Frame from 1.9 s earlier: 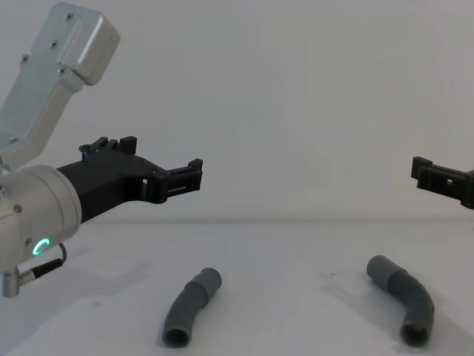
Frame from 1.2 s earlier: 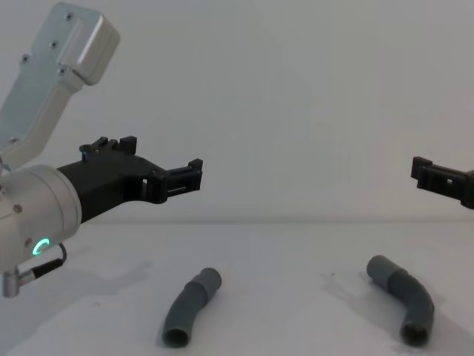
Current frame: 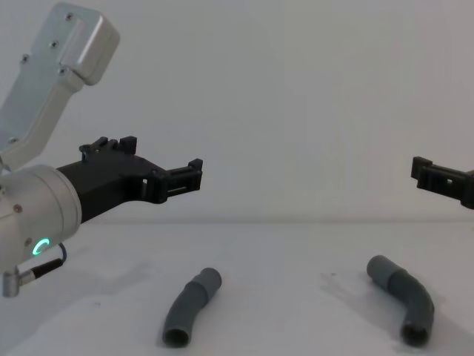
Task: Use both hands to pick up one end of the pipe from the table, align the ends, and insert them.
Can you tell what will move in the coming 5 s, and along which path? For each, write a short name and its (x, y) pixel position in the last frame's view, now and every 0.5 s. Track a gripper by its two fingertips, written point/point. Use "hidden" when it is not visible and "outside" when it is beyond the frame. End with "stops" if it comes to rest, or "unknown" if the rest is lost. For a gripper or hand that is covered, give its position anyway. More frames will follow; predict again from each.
robot's left gripper: (136, 142)/(197, 167) (139, 145)/(200, 170) (164, 179)/(226, 203) (166, 226)/(230, 249) (158, 247)/(224, 267) (161, 269)/(226, 288) (162, 274)/(226, 291) (166, 279)/(230, 293) (171, 281)/(231, 293) (184, 282)/(217, 289) (188, 283)/(210, 288)

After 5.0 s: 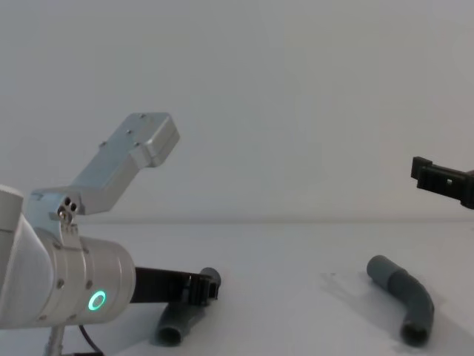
robot's right gripper: (416, 161)/outside (416, 161)/outside (416, 161)/outside (410, 175)/outside (404, 218)/outside (392, 246)/(463, 229) (377, 268)/(445, 251) (375, 276)/(441, 261) (380, 282)/(445, 269) (382, 288)/(439, 279) (397, 288)/(423, 284)

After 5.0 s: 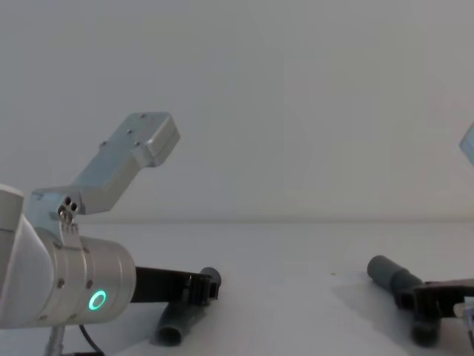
gray hose with white connector: (190, 300) (190, 300) (201, 272) (214, 229) (213, 207) (213, 195) (214, 198) (217, 202) (228, 210) (235, 224) (237, 229)
gray hose with gray socket: (413, 294) (417, 295) (414, 265) (413, 222) (424, 210) (432, 206) (435, 215) (438, 224) (441, 232) (445, 236) (448, 247)
robot's left gripper: (188, 283)/(211, 288) (188, 283)/(211, 288) (194, 273)/(217, 278) (215, 213)/(237, 220) (220, 180)/(240, 187) (222, 181)/(240, 189) (224, 186)/(239, 195) (233, 189)/(245, 199) (248, 198)/(260, 209) (254, 214)/(264, 225) (249, 220)/(258, 231)
robot's right gripper: (397, 288)/(423, 284) (406, 288)/(417, 286) (403, 274)/(414, 272) (403, 215)/(413, 214) (412, 192)/(420, 191) (423, 194)/(430, 191) (428, 206)/(433, 201) (432, 226)/(435, 219) (435, 233)/(438, 225) (441, 238)/(443, 229) (448, 252)/(448, 243)

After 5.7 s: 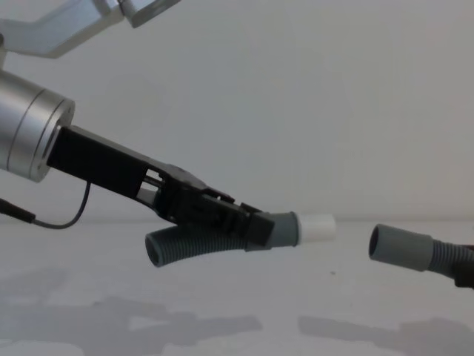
gray hose with white connector: (239, 235) (245, 237) (247, 238) (253, 239) (258, 240) (260, 240) (261, 240) (266, 242) (268, 247) stops
gray hose with gray socket: (453, 261) (455, 264) (455, 265) (457, 266) (458, 268) (462, 266) (466, 265) stops
robot's left gripper: (260, 225)/(267, 235) (266, 228)/(273, 238) (268, 229)/(275, 238) (272, 229)/(279, 239) (280, 231)/(286, 241) (279, 231)/(286, 241) (281, 230)/(288, 239) (288, 233)/(295, 242) (288, 239)/(295, 249) stops
robot's right gripper: (453, 265)/(452, 254) (455, 268)/(454, 257) (456, 269)/(454, 258) (456, 271)/(455, 260) (458, 271)/(456, 260) (462, 267)/(459, 256) (468, 268)/(465, 257) stops

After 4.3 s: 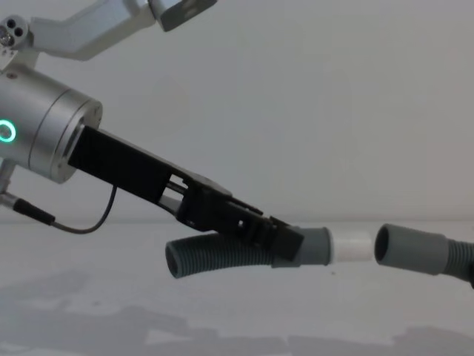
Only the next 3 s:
gray hose with white connector: (269, 249) (269, 249) (272, 249) (275, 247) (276, 245) stops
gray hose with gray socket: (467, 262) (465, 263) (464, 260) (462, 258) (458, 259) (454, 260) (452, 260)
robot's left gripper: (289, 241)/(296, 250) (289, 241)/(296, 250) (292, 240)/(299, 249) (295, 240)/(302, 249) (298, 237)/(305, 246) (298, 233)/(304, 241) (297, 232)/(304, 240)
robot's right gripper: (470, 266)/(466, 254) (468, 268)/(464, 256) (465, 264)/(461, 253) (462, 262)/(458, 250) (457, 263)/(453, 252) (453, 264)/(448, 253) (451, 265)/(447, 254)

